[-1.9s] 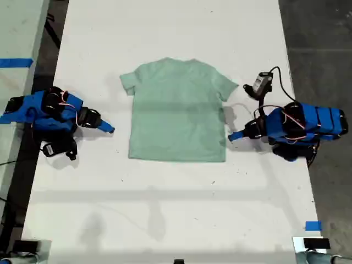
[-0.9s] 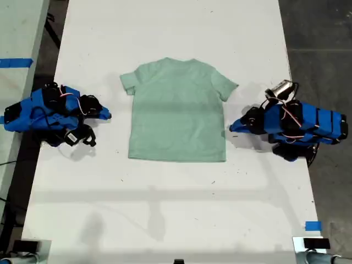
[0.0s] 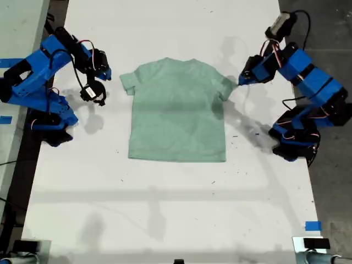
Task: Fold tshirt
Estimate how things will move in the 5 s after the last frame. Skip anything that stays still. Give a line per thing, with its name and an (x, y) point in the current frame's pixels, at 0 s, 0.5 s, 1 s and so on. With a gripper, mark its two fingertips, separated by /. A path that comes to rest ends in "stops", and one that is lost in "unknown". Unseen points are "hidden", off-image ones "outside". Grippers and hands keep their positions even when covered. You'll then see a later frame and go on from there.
mint green t-shirt: (178, 110) (178, 110) (178, 110) (180, 110) (180, 111) (178, 112) (175, 111) (175, 111) (175, 111) (175, 111) (167, 106)
left gripper: (111, 78)/(108, 79) (112, 65)/(109, 68) (113, 67)/(110, 69) (113, 70)/(110, 72) (113, 72)/(110, 74) (114, 72)/(111, 74) (115, 73)/(111, 75) (127, 74)/(111, 75) (148, 68)/(122, 71) (142, 78)/(127, 80) (132, 70)/(127, 72)
right gripper: (239, 83)/(241, 85) (235, 70)/(246, 73) (223, 75)/(244, 81) (228, 82)/(237, 86) (221, 86)/(224, 87) (195, 82)/(198, 84) (172, 94)/(188, 95) (192, 82)/(214, 87) (206, 87)/(227, 92) (208, 92)/(229, 98) (212, 95)/(232, 101)

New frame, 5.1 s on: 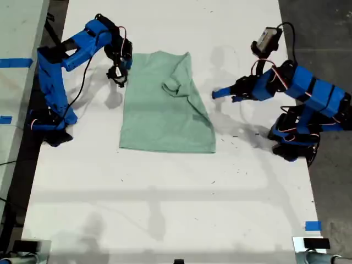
mint green t-shirt: (164, 104) (166, 106) (167, 107) (167, 107) (168, 107) (170, 106) (171, 107) (172, 109) (170, 108) stops
left gripper: (129, 67)/(127, 69) (159, 69)/(157, 70) (169, 79)/(153, 77) (136, 99)/(127, 98) (121, 110)/(115, 111) (125, 115)/(115, 114) (128, 118)/(116, 117) (128, 120)/(116, 119) (128, 120)/(117, 119) (133, 120)/(117, 119) (148, 125)/(125, 123)
right gripper: (213, 96)/(233, 101) (213, 96)/(233, 102) (214, 97)/(234, 103) (220, 110)/(234, 113) (220, 120)/(229, 122) (215, 127)/(221, 128) (209, 132)/(212, 133) (198, 130)/(200, 132) (179, 136)/(186, 137) (174, 136)/(194, 134) (184, 137)/(208, 133)

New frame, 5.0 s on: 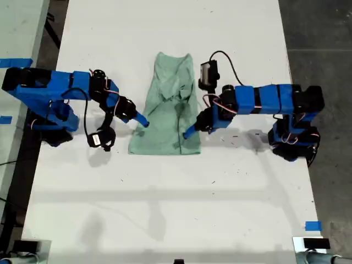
mint green t-shirt: (169, 108) (166, 108) (167, 108) (168, 107) (170, 107) (171, 107) (173, 107) (173, 107) (173, 107) (172, 107) (173, 119)
left gripper: (148, 125)/(125, 123) (139, 128)/(132, 128) (146, 128)/(143, 129) (157, 128)/(154, 130) (151, 128)/(142, 130) (132, 129)/(114, 131) (117, 129)/(93, 131) (125, 131)/(102, 132) (160, 138)/(140, 134) (157, 140)/(149, 140) (160, 154)/(157, 155)
right gripper: (184, 137)/(208, 133) (186, 139)/(210, 135) (188, 139)/(212, 135) (191, 138)/(215, 135) (200, 136)/(222, 135) (213, 134)/(232, 135) (223, 132)/(241, 136) (216, 135)/(235, 137) (191, 142)/(210, 140) (189, 148)/(196, 149) (194, 163)/(197, 164)

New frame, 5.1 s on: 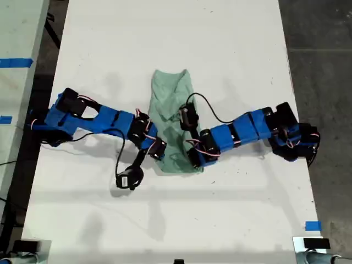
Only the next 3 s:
mint green t-shirt: (174, 123) (177, 151) (177, 125) (173, 111) stops
left gripper: (162, 158)/(159, 160) (158, 188)/(156, 190) (164, 107)/(161, 109) (164, 93)/(159, 94) (154, 99)/(149, 100) (133, 110)/(130, 111) (113, 121)/(111, 123)
right gripper: (196, 167)/(200, 168) (198, 195)/(201, 197) (191, 114)/(194, 116) (190, 108)/(194, 110) (198, 115)/(202, 117) (214, 126)/(217, 129) (231, 137)/(233, 140)

